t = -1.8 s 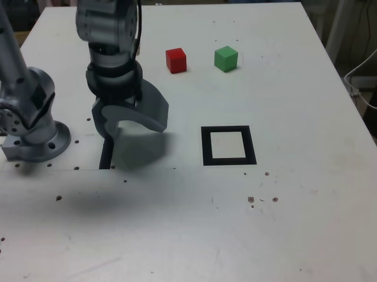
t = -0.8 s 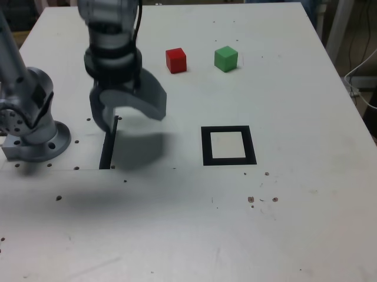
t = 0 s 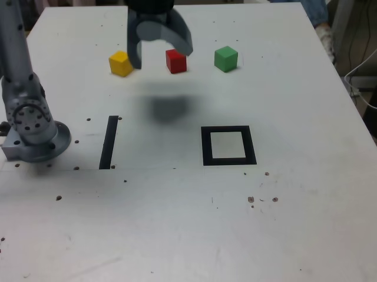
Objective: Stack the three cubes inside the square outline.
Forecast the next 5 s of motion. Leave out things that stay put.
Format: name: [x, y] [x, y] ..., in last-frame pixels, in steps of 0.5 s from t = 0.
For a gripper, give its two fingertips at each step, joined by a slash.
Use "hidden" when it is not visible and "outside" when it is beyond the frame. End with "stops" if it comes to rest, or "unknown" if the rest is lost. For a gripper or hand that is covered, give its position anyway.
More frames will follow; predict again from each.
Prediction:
red cube: [176, 61] [176, 61] [176, 61] [176, 61] [176, 61] [176, 61] [177, 61] [177, 61] [178, 59] [179, 57] [189, 70]
gripper: [187, 67]/[141, 63] [193, 54]/[153, 51] [199, 57]/[161, 54] [197, 60]/[161, 58] [194, 63]/[163, 62] [193, 67]/[164, 66] [195, 68]/[168, 67] [187, 66]/[167, 65] [176, 67]/[167, 67] [177, 64]/[170, 64] [185, 57]/[179, 57]

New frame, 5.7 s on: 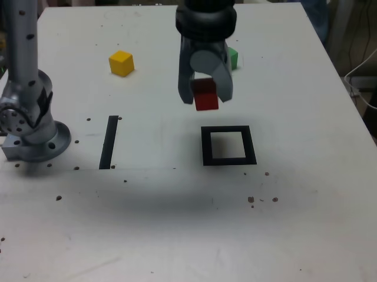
red cube: [205, 94] [224, 118] [224, 129] [225, 133] [226, 136] [226, 141] stops
gripper: [202, 97]/[198, 97] [218, 121]/[217, 121] [216, 130]/[215, 130] [218, 136]/[214, 136] [251, 141]/[213, 138] [259, 139]/[210, 135] [257, 113]/[205, 112] [247, 101]/[195, 101] [233, 79]/[186, 82] [231, 45]/[188, 49] [190, 21]/[154, 27]

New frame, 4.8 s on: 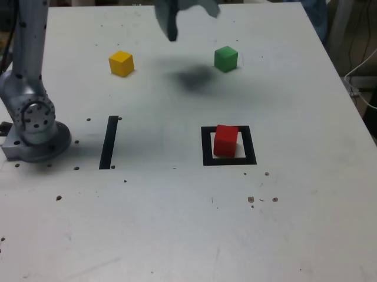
yellow cube: [121, 63] [121, 63] [121, 63] [121, 63] [123, 63] [128, 63] [132, 62] [137, 60] [165, 56] [186, 60] [201, 77]
gripper: [212, 31]/[173, 36] [165, 23]/[130, 26] [146, 41]/[113, 44] [129, 47]/[99, 52] [140, 59]/[111, 64] [132, 66]/[117, 69] [133, 68]/[124, 70] [132, 65]/[130, 66] [154, 52]/[151, 51] [181, 69]/[180, 69] [198, 80]/[197, 80]

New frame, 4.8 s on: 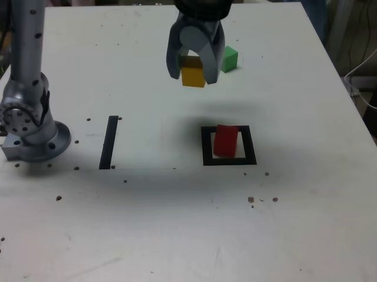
yellow cube: [193, 72] [214, 85] [218, 98] [223, 111] [223, 117] [224, 122] [225, 125] stops
gripper: [187, 75]/[186, 74] [207, 88]/[206, 87] [214, 107]/[213, 107] [215, 115]/[213, 115] [214, 120]/[212, 119] [214, 125]/[211, 124] [222, 131]/[214, 129] [260, 134]/[210, 124] [264, 113]/[211, 105] [257, 76]/[206, 72] [245, 37]/[200, 40]

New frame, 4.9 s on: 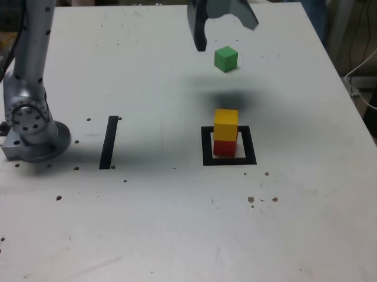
green cube: [226, 59] [226, 59] [226, 59] [226, 59] [226, 59] [227, 59] [227, 51] [227, 43] [228, 55] [225, 68] [217, 83]
gripper: [249, 42]/[203, 44] [238, 27]/[201, 34] [242, 46]/[209, 52] [243, 55]/[213, 60] [242, 62]/[218, 66] [231, 64]/[220, 66] [228, 62]/[224, 63] [224, 51]/[224, 51] [222, 55]/[222, 55] [223, 68]/[223, 68] [205, 85]/[205, 85]

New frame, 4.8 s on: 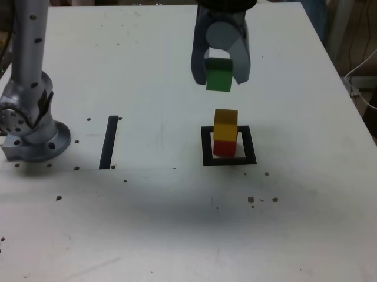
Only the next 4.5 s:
green cube: [219, 75] [213, 95] [219, 99] [223, 102] [225, 104] stops
gripper: [212, 77]/[212, 77] [205, 98]/[205, 98] [211, 102]/[210, 102] [222, 107]/[212, 106] [231, 110]/[215, 108] [256, 113]/[213, 107] [265, 114]/[210, 106] [262, 101]/[205, 94] [236, 83]/[176, 76] [178, 90]/[121, 81]

